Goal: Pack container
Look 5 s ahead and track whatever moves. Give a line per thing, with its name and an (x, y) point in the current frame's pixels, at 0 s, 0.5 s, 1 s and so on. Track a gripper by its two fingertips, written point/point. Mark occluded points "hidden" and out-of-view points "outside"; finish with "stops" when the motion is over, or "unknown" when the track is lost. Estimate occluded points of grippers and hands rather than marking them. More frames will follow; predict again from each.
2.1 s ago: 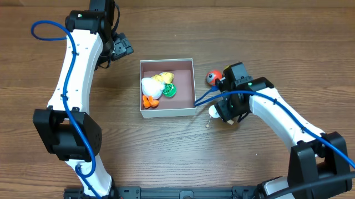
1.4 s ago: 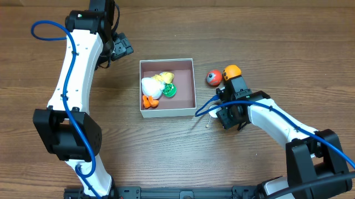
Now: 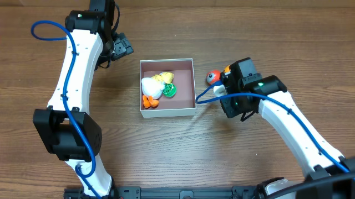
white toy drum with wooden handle: (223, 92) (188, 85) (166, 94) (156, 97) (158, 100) (161, 103) (164, 107) stops
orange toy dinosaur: (235, 83) (235, 83) (235, 83) (235, 83) hidden hidden hidden (235, 83) (233, 84) (237, 88) (234, 74)
robot's right gripper: (228, 110)/(230, 109) (199, 102)/(201, 100) (176, 107)/(176, 103) (171, 106)/(171, 103) (171, 106)/(172, 104) (173, 111)/(175, 97) (193, 79)/(210, 59) (249, 65)/(276, 61) (230, 86)/(253, 82) (237, 92)/(237, 92) (240, 71)/(240, 71)

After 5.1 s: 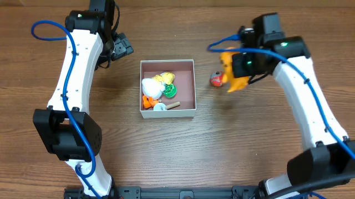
orange toy dinosaur: (234, 70) (183, 74) (182, 82) (181, 90) (182, 93) stops
red and grey ball: (217, 79) (213, 85) hidden hidden hidden (210, 80) (210, 80) (211, 80) (216, 80) (212, 81) (204, 81)
robot's right gripper: (230, 72)/(230, 72) (182, 76)/(183, 75) (177, 89)/(177, 89) (178, 93)/(180, 92) (173, 96)/(186, 90) (176, 87)/(192, 80) (204, 66)/(231, 61) (208, 72)/(229, 69) (216, 79)/(217, 79) (227, 85)/(228, 85) (212, 77)/(235, 78)

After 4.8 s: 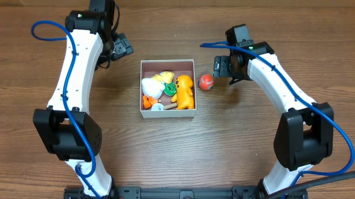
red and grey ball: (206, 82) (202, 81) (205, 76) (210, 71) (215, 73) hidden hidden (167, 98) stops
robot's right gripper: (217, 77)/(241, 77) (210, 80)/(231, 81) (201, 83)/(223, 83) (197, 75)/(219, 74) (204, 78)/(218, 77) (219, 82)/(223, 81) (192, 74)/(197, 72) (171, 101)/(182, 94) (167, 103)/(184, 93) (187, 77)/(216, 68) (247, 49)/(284, 51)

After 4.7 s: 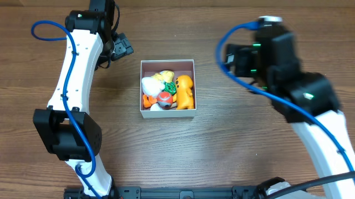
robot's right gripper: (231, 51)/(266, 51) (247, 49)/(284, 52) (247, 49)/(284, 52) (250, 48)/(287, 51) (345, 111)/outside (354, 175)/outside (302, 126)/(336, 132) (264, 106)/(294, 105) (252, 110)/(281, 107) (249, 109)/(277, 106) (248, 109)/(277, 105)

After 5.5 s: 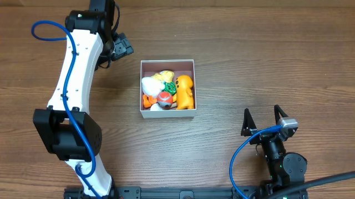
robot's left gripper: (99, 66)/(125, 54) (107, 60)/(135, 49) (74, 91)/(113, 90) outside/(30, 150) (36, 144)/(63, 127) (68, 114)/(100, 107) (94, 109)/(125, 114) (93, 107)/(124, 111) (85, 110)/(116, 108) stops

